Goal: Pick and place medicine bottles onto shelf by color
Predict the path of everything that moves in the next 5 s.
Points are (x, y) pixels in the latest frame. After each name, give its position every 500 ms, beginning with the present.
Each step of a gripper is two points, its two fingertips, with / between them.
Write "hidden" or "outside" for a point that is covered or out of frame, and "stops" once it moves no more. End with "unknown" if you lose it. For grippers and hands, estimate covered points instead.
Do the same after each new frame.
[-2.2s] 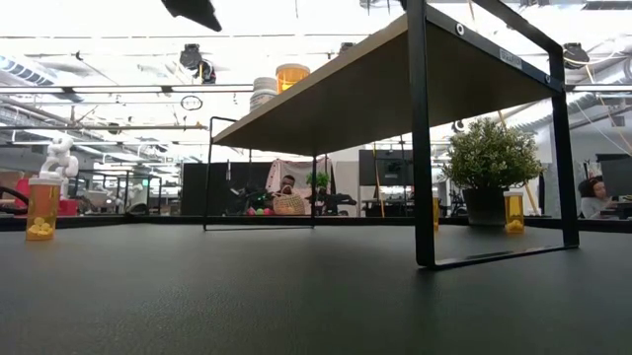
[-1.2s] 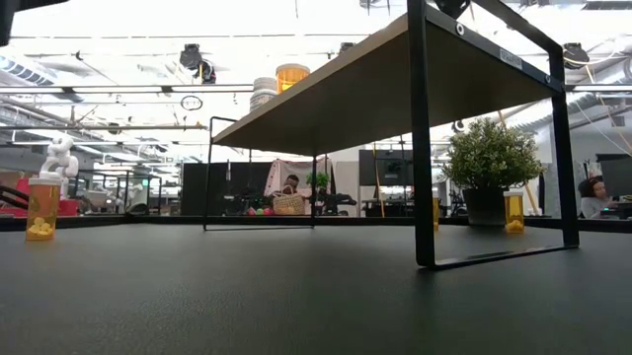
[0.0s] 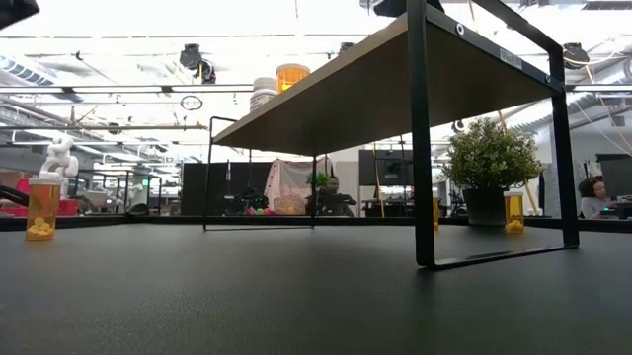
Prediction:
amber pill bottle: hidden hidden hidden hidden hidden hidden hidden (197, 2) (242, 6) (273, 4) (294, 1)
right gripper: (375, 12)/(385, 1) outside outside outside outside (380, 3)/(387, 0) (364, 2)/(367, 8) (337, 0)/(334, 19) (308, 0)/(301, 7) (297, 0)/(290, 1) (300, 0)/(295, 2)

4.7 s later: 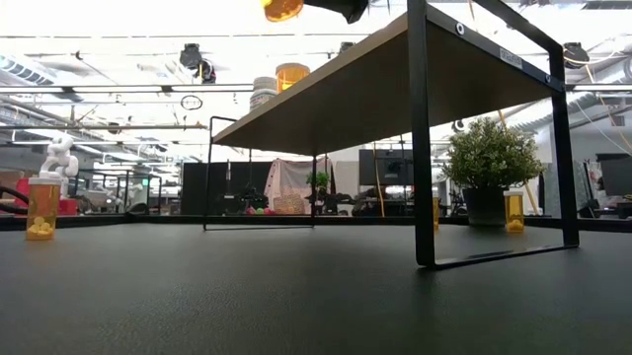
amber pill bottle: (280, 1) (303, 1) (300, 5) (314, 6) (335, 21) (356, 43) hidden hidden hidden hidden hidden
right gripper: (297, 0)/(291, 1) (301, 0)/(298, 2) (301, 0)/(299, 2) (310, 0)/(308, 5) (332, 12)/(324, 24) (362, 36)/(341, 46) outside outside outside outside outside

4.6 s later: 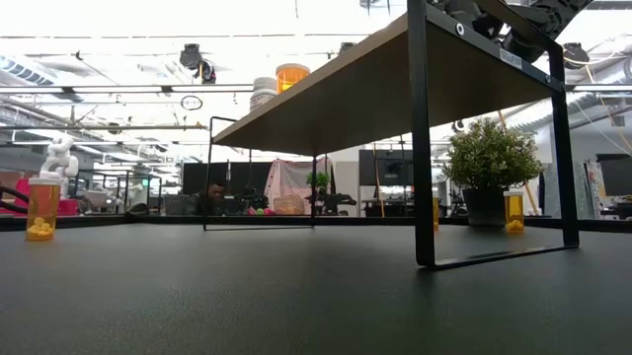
amber bottle with dark pills: hidden hidden hidden hidden hidden hidden hidden hidden (97, 66) (272, 9) (309, 18)
left gripper: outside outside outside outside outside outside outside outside (36, 30)/(103, 51) outside (309, 2)/(300, 0)

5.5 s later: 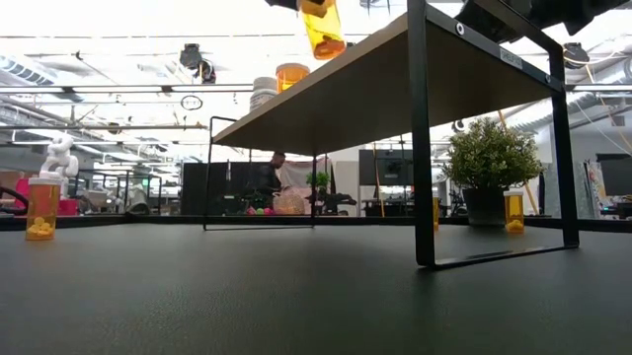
amber bottle with dark pills: (322, 26) (320, 48) (319, 63) (321, 66) stops
left gripper: (324, 4)/(318, 15) (325, 33)/(320, 44) (323, 53)/(312, 59) (326, 56)/(314, 61) (329, 57)/(309, 57) outside outside outside (224, 62)/(209, 57) (231, 55)/(215, 51) (233, 53)/(217, 49)
right gripper: outside outside outside outside outside outside outside outside (427, 185)/(416, 186) (429, 200)/(418, 199) (428, 203)/(421, 202)

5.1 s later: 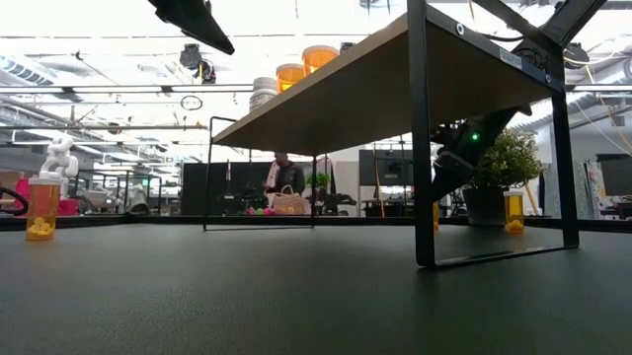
small amber pill bottle: (431, 212) (430, 197) hidden hidden hidden hidden hidden hidden hidden hidden hidden
left gripper: (233, 53)/(217, 49) (232, 54)/(216, 50) (227, 55)/(214, 49) (221, 57)/(212, 47) (218, 56)/(211, 45) (218, 55)/(211, 44) (218, 55)/(211, 44) (218, 55)/(211, 44) (206, 57)/(199, 44) (185, 46)/(176, 30) (149, 60)/(143, 50)
right gripper: (428, 203)/(422, 202) (426, 186)/(420, 186) outside outside outside outside outside outside outside outside outside

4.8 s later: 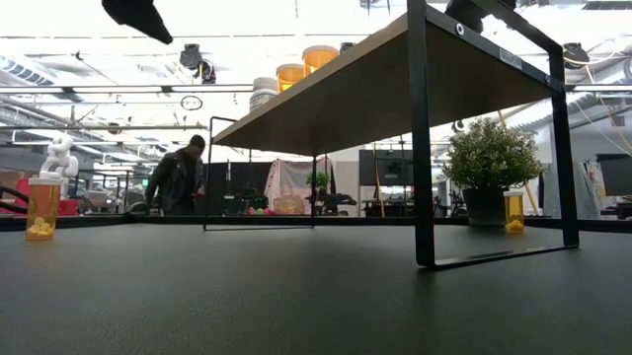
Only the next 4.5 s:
white-capped amber bottle with yellow pills: (42, 209) (42, 209) (42, 209) (42, 209) (42, 209) (42, 209) (42, 209) (45, 206) (102, 125) (172, 25)
left gripper: (169, 43)/(156, 30) (119, 86)/(123, 80) (70, 128)/(89, 130) (47, 155)/(72, 158) (41, 172)/(66, 171) (36, 189)/(60, 185) (36, 192)/(54, 187) (39, 188)/(55, 184) (98, 111)/(103, 108) (172, 15)/(162, 13)

